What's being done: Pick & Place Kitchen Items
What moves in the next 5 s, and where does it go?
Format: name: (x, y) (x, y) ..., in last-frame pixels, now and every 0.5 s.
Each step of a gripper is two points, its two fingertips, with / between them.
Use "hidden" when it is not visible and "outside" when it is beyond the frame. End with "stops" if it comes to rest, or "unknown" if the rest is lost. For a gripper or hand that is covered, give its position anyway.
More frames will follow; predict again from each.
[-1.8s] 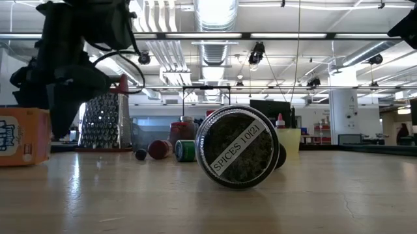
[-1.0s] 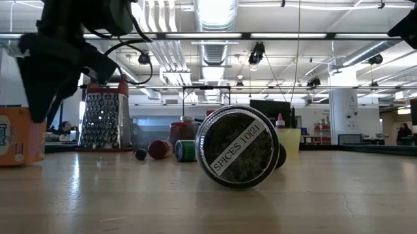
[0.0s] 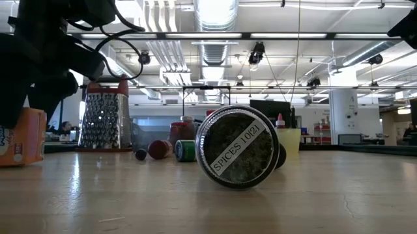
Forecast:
robot's left gripper: (40, 129)/(11, 127) (42, 129)/(23, 127) (49, 120)/(37, 116) (93, 91)/(89, 85) (152, 37)/(153, 29) (196, 38)/(198, 30) (214, 52)/(216, 46) (179, 71)/(180, 64) (106, 77)/(106, 68) (76, 84)/(68, 70) (52, 87)/(41, 71)

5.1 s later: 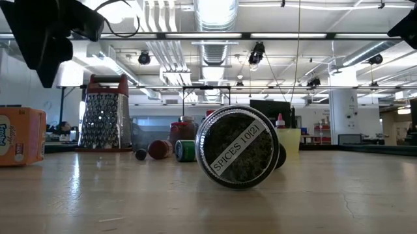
orange cereal box: (3, 136) (3, 136) (3, 136) (3, 137) (4, 138) (5, 140) (5, 142) (4, 146) (3, 149) stops
robot's left gripper: (47, 86)/(36, 69) (31, 84)/(19, 66) (16, 84)/outside (10, 90)/outside (39, 102)/(11, 100) (42, 116)/(11, 118) (33, 112)/(16, 111) (10, 102)/(26, 92) (4, 113)/(31, 102) (4, 121)/(32, 110) (1, 126)/(26, 121)

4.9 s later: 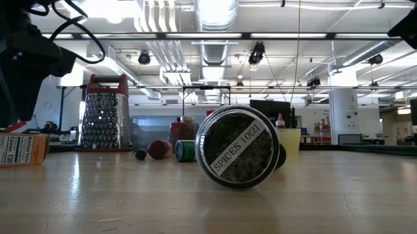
orange cereal box: (3, 150) (6, 150) (13, 150) (15, 150) (15, 150) (15, 150) (16, 150) (25, 145) (69, 122) (112, 99) (129, 92)
robot's left gripper: (2, 125)/(27, 120) (7, 132)/(26, 134) (14, 134)/(35, 133) (21, 130)/(39, 126) (24, 137)/(41, 136) (23, 150)/(37, 158) (26, 151)/(45, 159) (34, 152)/(51, 157) (82, 133)/(95, 128) (141, 76)/(149, 72) (152, 73)/(154, 67)

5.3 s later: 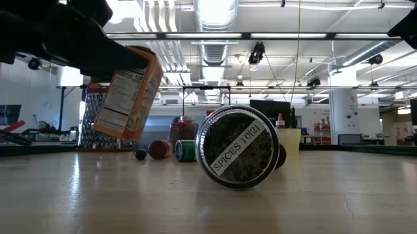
orange cereal box: (128, 93) (145, 91) (146, 109) (143, 113) (141, 118) (141, 118) (141, 118) (141, 118) (141, 118) (141, 118) (137, 121)
robot's left gripper: (157, 74)/(149, 64) (170, 68)/(159, 58) (172, 82)/(162, 74) (169, 93)/(159, 85) (169, 96)/(157, 85) (169, 52)/(151, 29) (166, 51)/(167, 25) (150, 66)/(172, 42) (155, 87)/(190, 72) (124, 67)/(166, 69) (106, 75)/(151, 68)

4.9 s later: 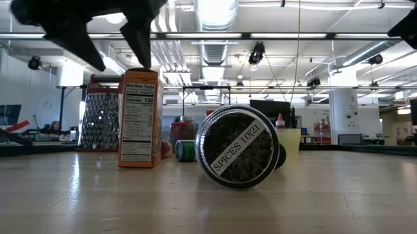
orange cereal box: (141, 118) (123, 131) (105, 143) (94, 151) stops
robot's left gripper: (106, 68)/(150, 66) (115, 102)/(160, 82) (103, 117)/(149, 106) (83, 79)/(120, 67) (80, 109)/(125, 88) (118, 98)/(146, 93) (146, 106)/(169, 93) (152, 103)/(168, 93) (150, 105)/(174, 93) (151, 109)/(182, 95) (158, 132)/(195, 121)

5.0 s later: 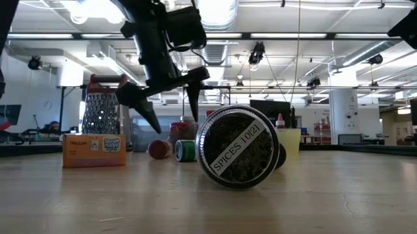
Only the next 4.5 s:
red-capped spice bottle: (161, 149) (161, 149) (161, 149) (161, 149) (161, 149) (168, 144) (197, 120) (238, 85) (250, 104) hidden
robot's left gripper: (158, 132)/(195, 121) (150, 142)/(187, 139) (150, 153)/(187, 151) (152, 153)/(179, 152) (157, 153)/(175, 153) (161, 153)/(176, 152) (213, 120)/(225, 115) (249, 74)/(257, 69) (249, 95)/(257, 92) (245, 112)/(254, 111)

